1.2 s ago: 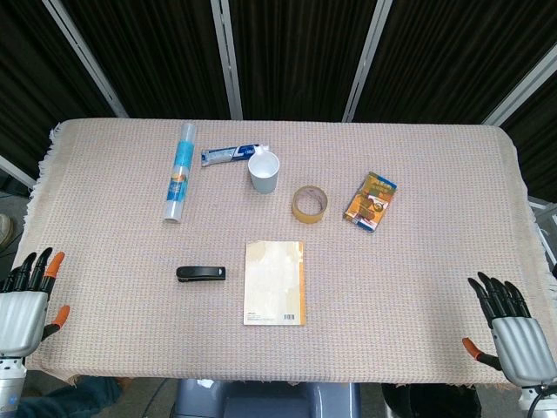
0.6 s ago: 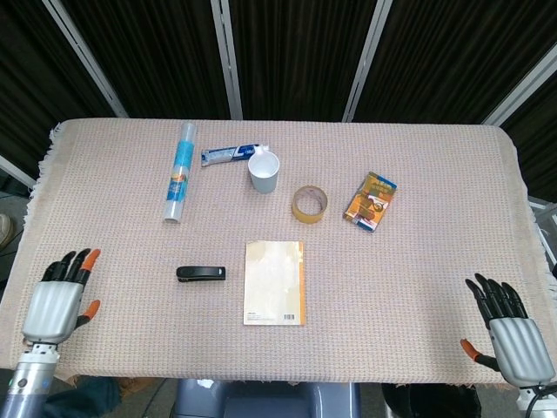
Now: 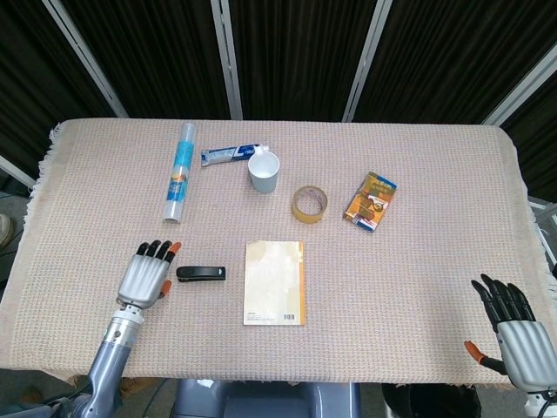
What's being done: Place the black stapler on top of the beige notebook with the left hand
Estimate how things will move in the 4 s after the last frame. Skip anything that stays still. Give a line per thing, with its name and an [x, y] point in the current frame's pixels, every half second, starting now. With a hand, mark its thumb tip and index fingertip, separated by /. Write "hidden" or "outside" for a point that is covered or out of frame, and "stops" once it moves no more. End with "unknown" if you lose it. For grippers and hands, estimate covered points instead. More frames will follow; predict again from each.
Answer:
black stapler: [201, 273] [201, 273] [203, 273] [216, 277] [247, 277] [275, 278] [285, 283] [281, 286] [282, 290]
left robot hand: [169, 281]/[179, 243] [196, 284]/[210, 251] [204, 281]/[215, 257] [218, 285]/[227, 261] [250, 286]/[260, 262] [277, 287]/[290, 264] [287, 291]/[299, 270] [280, 292]/[293, 271] [273, 293]/[293, 262]
right robot hand: [466, 342]/[473, 280] [468, 342]/[475, 280] [469, 342]/[477, 280] [467, 343]/[474, 281] [475, 346]/[488, 283] [488, 346]/[507, 282] [493, 343]/[514, 280] stops

